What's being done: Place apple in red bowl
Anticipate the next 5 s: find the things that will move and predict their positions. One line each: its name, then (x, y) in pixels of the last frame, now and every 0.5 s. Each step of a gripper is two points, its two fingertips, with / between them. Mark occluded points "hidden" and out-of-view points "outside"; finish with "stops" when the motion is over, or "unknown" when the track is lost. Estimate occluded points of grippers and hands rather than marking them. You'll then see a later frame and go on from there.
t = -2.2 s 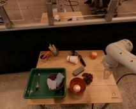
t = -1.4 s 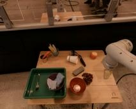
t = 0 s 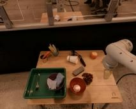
robot's right gripper: (105, 78)/(101, 63) (105, 78)/(101, 63) (105, 77)/(101, 62) (105, 69)/(103, 54) (105, 68)/(103, 53) (105, 68)/(103, 53) (103, 66)/(102, 52) (100, 63)/(99, 49) (99, 61)/(98, 49) (98, 61)/(97, 49) (97, 60)/(97, 48)

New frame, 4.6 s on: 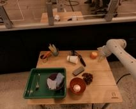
red-yellow apple: (94, 55) (94, 55) (94, 55) (94, 55) (94, 55) (94, 55) (94, 55) (94, 55) (93, 55) (94, 56) (97, 57)
robot's right gripper: (98, 61)/(97, 49) (97, 60)/(96, 48) (96, 60)/(96, 49) (96, 60)/(96, 49) (95, 59)/(95, 48) (94, 58)/(93, 47) (94, 59)/(94, 48) (94, 60)/(93, 50) (93, 58)/(92, 53) (93, 56)/(93, 55) (97, 55)/(97, 54)

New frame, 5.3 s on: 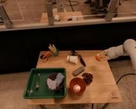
red-yellow apple: (99, 57) (99, 57) (99, 57) (99, 57) (99, 60) (100, 65) (99, 67) (98, 69) (96, 71) (93, 74) (88, 78)
robot's right gripper: (100, 57)/(100, 56) (100, 57)/(100, 56) (100, 57)/(100, 56) (100, 57)/(99, 56) (100, 59)/(100, 58) (102, 66)/(101, 65) (102, 66)/(101, 65) (101, 67)/(101, 66) (99, 72)/(98, 71) (98, 74)/(97, 73) (91, 78)/(90, 77)

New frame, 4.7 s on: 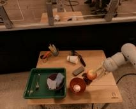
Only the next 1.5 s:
red-yellow apple: (92, 75) (85, 80) (83, 82) (82, 81)
robot's right gripper: (95, 75)/(94, 74) (88, 79)/(87, 79) (86, 84)/(83, 81) (90, 88)/(81, 75)

